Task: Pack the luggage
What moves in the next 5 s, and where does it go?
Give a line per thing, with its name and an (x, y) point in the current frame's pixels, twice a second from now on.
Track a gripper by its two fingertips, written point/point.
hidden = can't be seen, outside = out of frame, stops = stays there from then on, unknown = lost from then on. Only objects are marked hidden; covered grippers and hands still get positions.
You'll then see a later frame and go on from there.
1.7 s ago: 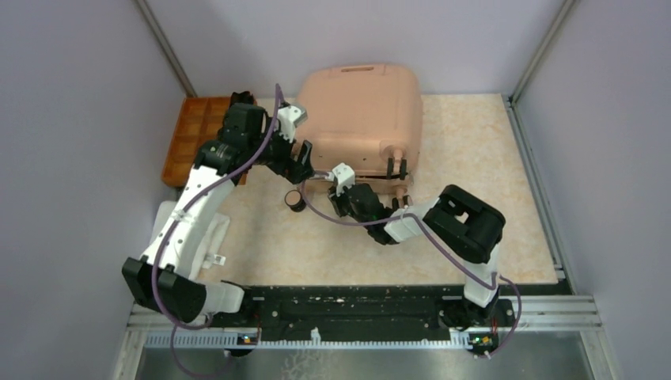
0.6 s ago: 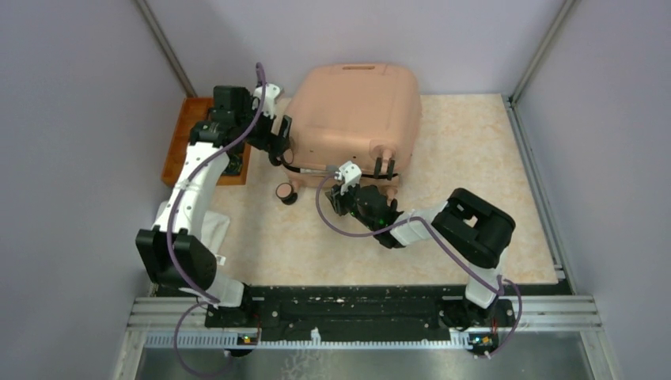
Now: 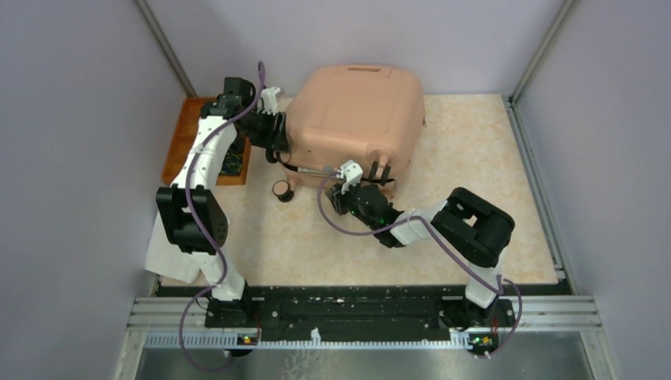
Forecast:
pink hard-shell suitcase: (353, 127) (355, 129) (357, 131) (362, 131) (367, 131) (373, 131) (377, 131) (375, 130) (374, 129) (371, 128) (365, 126)
robot's left gripper: (278, 148)/(290, 151) (280, 145)/(292, 149) (283, 144)/(296, 151) (311, 142)/(311, 142) (306, 147)/(314, 156) (322, 151)/(329, 169) (358, 169)/(358, 189) (364, 227)/(353, 239) (363, 201)/(357, 210) (338, 193)/(334, 201) (333, 186)/(330, 195)
robot's right gripper: (327, 191)/(330, 188) (325, 190)/(328, 187) (323, 193)/(326, 191) (320, 192)/(323, 190) (340, 200)/(364, 186) (414, 180)/(443, 181) (431, 188)/(451, 189) (450, 187)/(472, 191) (440, 186)/(462, 186) (430, 182)/(444, 177) (419, 178)/(429, 174)

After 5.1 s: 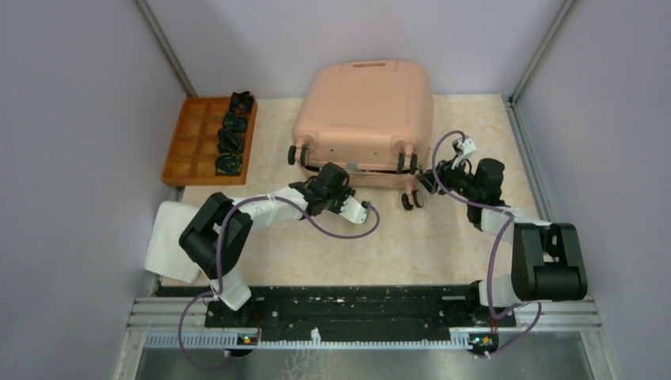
robot's left gripper: (333, 186)/(330, 194) (339, 174)/(337, 184) (322, 118)/(326, 130) (274, 120)/(280, 128) (287, 137)/(292, 144) (288, 137)/(292, 144) (287, 136)/(291, 142) (283, 133)/(286, 139) (305, 136)/(308, 141) (313, 157)/(315, 163) (271, 120)/(278, 128)
robot's right gripper: (418, 175)/(427, 171) (416, 174)/(422, 172) (417, 176)/(418, 176) (414, 179)/(415, 178) (414, 180)/(414, 180) (412, 183)/(412, 183) (408, 182)/(408, 182) (399, 180)/(400, 180) (374, 190)/(382, 186) (384, 197)/(412, 190) (386, 202)/(404, 195)

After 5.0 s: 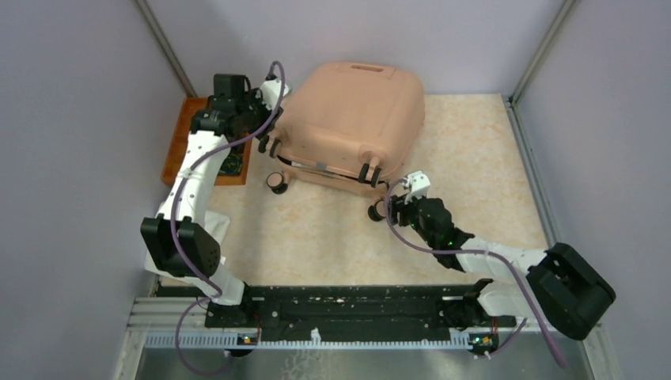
pink hard-shell suitcase: (351, 128) (351, 128) (352, 129) (355, 131) (361, 133) (370, 133) (380, 135) (383, 135) (383, 135) (373, 134) (353, 131)
robot's left gripper: (267, 120)/(275, 128) (262, 135)/(269, 140) (269, 135)/(273, 140) (275, 144)/(278, 148) (282, 148)/(285, 151) (288, 149)/(291, 152) (318, 177)/(319, 180) (299, 165)/(304, 175) (288, 150)/(295, 157) (302, 161)/(305, 167) (299, 182)/(302, 190)
robot's right gripper: (385, 202)/(402, 196) (382, 189)/(389, 186) (388, 188)/(389, 188) (393, 194)/(394, 193) (375, 202)/(375, 201) (350, 199)/(350, 199) (316, 197)/(319, 195) (405, 158)/(427, 160) (455, 113)/(475, 130) (419, 87)/(433, 99) (374, 82)/(394, 89)

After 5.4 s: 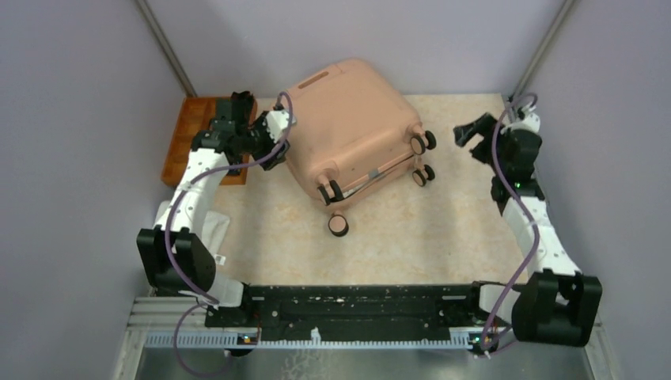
robot's left gripper: (275, 143)/(286, 160) (253, 163)/(265, 182) (263, 143)/(274, 165) (263, 144)/(274, 165) (264, 147)/(275, 167) (282, 154)/(292, 174) (286, 155)/(296, 174) (288, 156)/(298, 175) (290, 157)/(298, 176) (292, 163)/(300, 181) (262, 150)/(280, 169)
robot's right gripper: (456, 128)/(479, 142) (437, 180)/(464, 190) (417, 181)/(439, 176) (407, 175)/(423, 167) (413, 161)/(415, 160) (417, 160)/(417, 160) (417, 160)/(417, 160) (416, 166)/(416, 166) (414, 167)/(414, 167) (380, 183)/(381, 182) (381, 164)/(410, 151)

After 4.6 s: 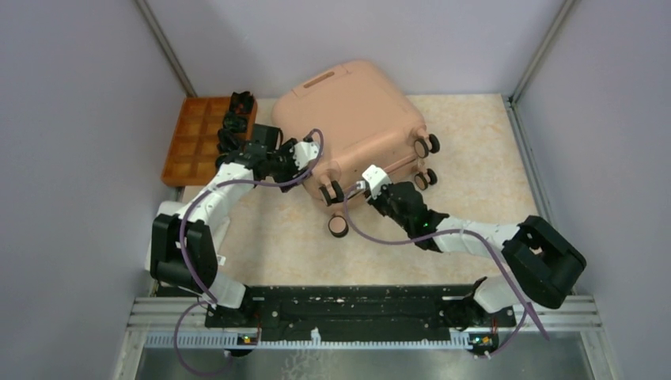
pink hard-shell suitcase: (350, 134) (350, 134) (351, 134) (354, 134) (355, 134) (355, 134) (355, 134) (355, 134) (357, 134) (360, 133) (364, 132)
robot's left gripper: (293, 165)/(301, 184) (255, 150)/(274, 166) (253, 137)/(274, 145) (266, 123)/(283, 131) (270, 121)/(287, 134) (270, 150)/(282, 174) (273, 117)/(286, 139) (254, 113)/(272, 134) (256, 141)/(272, 164) (278, 146)/(289, 171) (299, 144)/(306, 168)
robot's right gripper: (372, 191)/(377, 186) (386, 157)/(417, 148) (434, 111)/(462, 122) (394, 154)/(422, 155) (327, 197)/(356, 184) (323, 197)/(349, 186) (317, 187)/(340, 179) (314, 185)/(339, 177) (321, 182)/(335, 178) (331, 175)/(345, 171) (339, 175)/(353, 173)

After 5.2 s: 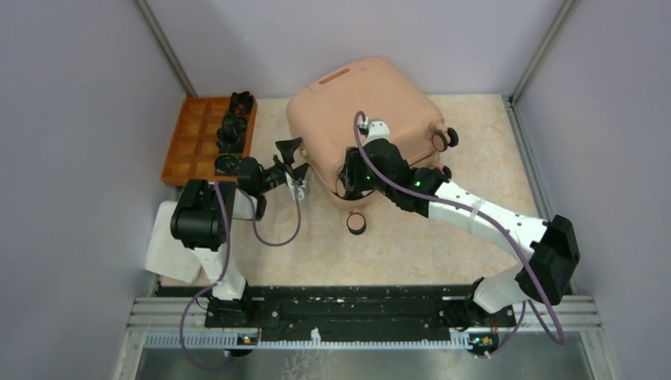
pink hard-shell suitcase: (366, 131) (367, 129) (367, 127) (370, 124) (376, 128) (379, 136) (372, 141) stops
robot's left gripper: (303, 140)/(310, 163) (302, 132)/(312, 154) (302, 126)/(312, 149) (297, 111)/(309, 136) (304, 91)/(315, 116) (305, 117)/(314, 141) (295, 110)/(306, 130) (293, 106)/(305, 128) (301, 142)/(301, 170) (303, 148)/(300, 173) (300, 142)/(297, 158)
robot's right gripper: (342, 173)/(356, 171) (354, 149)/(360, 149) (357, 135)/(373, 135) (362, 160)/(384, 160) (375, 186)/(393, 187) (376, 183)/(393, 187) (374, 194)/(384, 196) (386, 188)/(400, 193) (424, 177)/(446, 186) (431, 183)/(456, 184) (435, 174)/(465, 172)

